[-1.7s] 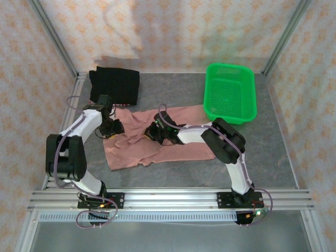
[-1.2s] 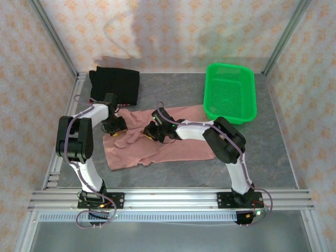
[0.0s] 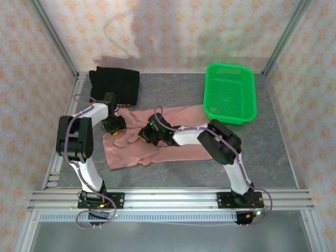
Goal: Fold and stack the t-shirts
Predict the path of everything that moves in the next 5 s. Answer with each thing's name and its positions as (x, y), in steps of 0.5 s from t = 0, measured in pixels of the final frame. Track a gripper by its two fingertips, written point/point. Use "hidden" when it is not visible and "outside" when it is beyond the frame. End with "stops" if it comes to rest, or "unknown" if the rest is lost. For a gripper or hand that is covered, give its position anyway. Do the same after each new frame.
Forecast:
robot's left gripper: (118, 132)/(123, 130) (118, 132)/(123, 130) (118, 132)/(123, 130) (117, 132)/(122, 130) (117, 132)/(122, 130) (117, 132)/(122, 130) (116, 132)/(120, 130) (115, 132)/(121, 129) (107, 126)/(116, 122) (114, 147)/(121, 143) (115, 144)/(121, 141)
robot's right gripper: (139, 135)/(140, 136) (144, 136)/(146, 138) (141, 134)/(143, 136) (141, 134)/(144, 136) (143, 134)/(145, 136) (142, 133)/(142, 133) (150, 131)/(150, 131) (159, 137)/(159, 138) (144, 139)/(149, 142) (142, 143)/(146, 145) (141, 143)/(145, 145)

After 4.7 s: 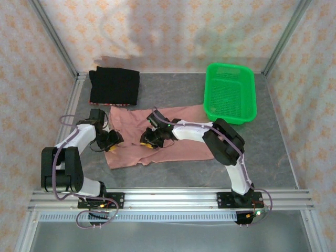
pink t-shirt: (159, 136) (159, 136) (159, 136) (159, 136) (159, 136) (166, 135) (172, 134) (177, 133) (177, 133) (174, 133) (167, 137)
green plastic basket: (230, 93) (230, 93) (230, 93) (230, 93) (230, 93) (240, 93) (249, 93) (257, 94) (263, 95) stops
robot's left gripper: (115, 147)/(121, 142) (114, 145)/(119, 141) (115, 142)/(115, 142) (113, 142)/(113, 142) (106, 134)/(112, 130) (120, 118)/(127, 114) (120, 121)/(127, 119) (114, 126)/(121, 124) (135, 108)/(142, 105) (125, 127)/(131, 124) (115, 130)/(121, 128)
robot's right gripper: (142, 143)/(146, 145) (142, 143)/(144, 144) (146, 144)/(146, 144) (148, 144)/(148, 144) (158, 136)/(166, 140) (181, 107)/(187, 112) (200, 96)/(206, 101) (222, 99)/(229, 104) (228, 99)/(238, 104) (220, 111)/(229, 117) (208, 120)/(215, 125)

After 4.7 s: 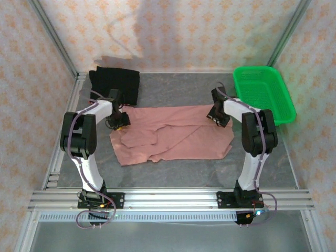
pink t-shirt: (171, 134) (164, 138) (160, 141) stops
robot's left gripper: (121, 128)/(127, 125) (111, 131)/(117, 129) stops
robot's right gripper: (213, 118)/(221, 123) (204, 130)/(211, 136) (219, 113)/(225, 119) (218, 121)/(222, 125) (218, 123)/(221, 126) (220, 122)/(221, 123) stops

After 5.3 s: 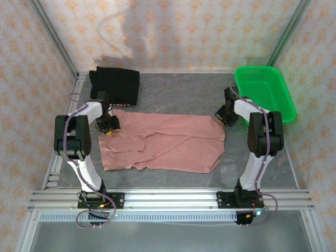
green plastic basket: (266, 95) (266, 94) (266, 93) (267, 92) (266, 88) (257, 94) (251, 90) (254, 87) (258, 90) stops
robot's left gripper: (112, 132)/(117, 130) (111, 132)/(117, 130) (111, 132)/(115, 130) (110, 131)/(114, 130) (111, 131)/(115, 131) (111, 132)/(116, 131) (111, 131)/(116, 131) (111, 131)/(116, 130) (112, 124)/(121, 121) (103, 139)/(115, 131) (106, 160)/(117, 152)
robot's right gripper: (222, 121)/(222, 121) (224, 119)/(224, 119) (225, 118)/(225, 118) (228, 115)/(228, 115) (232, 103)/(237, 106) (221, 116)/(226, 119) (217, 118)/(218, 119) (225, 114)/(225, 114) (224, 103)/(233, 105) (213, 131)/(225, 138) (215, 163)/(221, 168)

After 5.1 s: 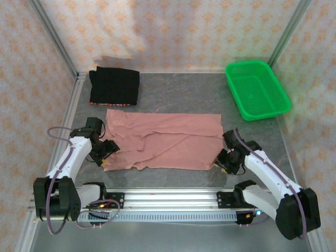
pink t-shirt: (161, 141) (161, 141) (161, 140) (161, 137) (161, 134) (159, 132) stops
robot's left gripper: (106, 161)/(116, 152) (108, 160)/(117, 152) (112, 157)/(112, 157) (106, 141)/(107, 141) (108, 128)/(108, 128) (119, 115)/(121, 113) (112, 136)/(119, 130) (123, 155)/(127, 151) (126, 152)/(129, 149) stops
robot's right gripper: (217, 165)/(222, 168) (216, 159)/(220, 162) (222, 158)/(222, 158) (225, 148)/(225, 148) (230, 135)/(230, 135) (228, 121)/(228, 121) (226, 118)/(226, 118) stops

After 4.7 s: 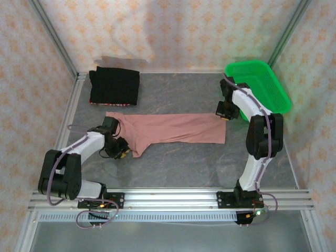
pink t-shirt: (160, 131) (160, 131) (160, 131) (160, 131) (161, 131) (162, 132) (163, 134) (164, 137) (165, 134) (166, 133) (166, 132)
robot's left gripper: (125, 154)/(127, 151) (126, 152)/(129, 150) (127, 150)/(129, 149) (125, 148)/(125, 148) (110, 146)/(111, 146) (103, 148)/(103, 148) (101, 160)/(101, 160) (106, 133)/(106, 133) (111, 120)/(111, 120) (116, 111)/(117, 111) (124, 107)/(124, 107)
robot's right gripper: (226, 118)/(226, 118) (226, 119)/(226, 119) (226, 121)/(226, 121) (226, 120)/(226, 120) (232, 117)/(232, 117) (234, 142)/(234, 142) (234, 155)/(234, 155) (232, 142)/(232, 142) (233, 134)/(233, 134) (233, 135)/(233, 135) (231, 132)/(231, 132)

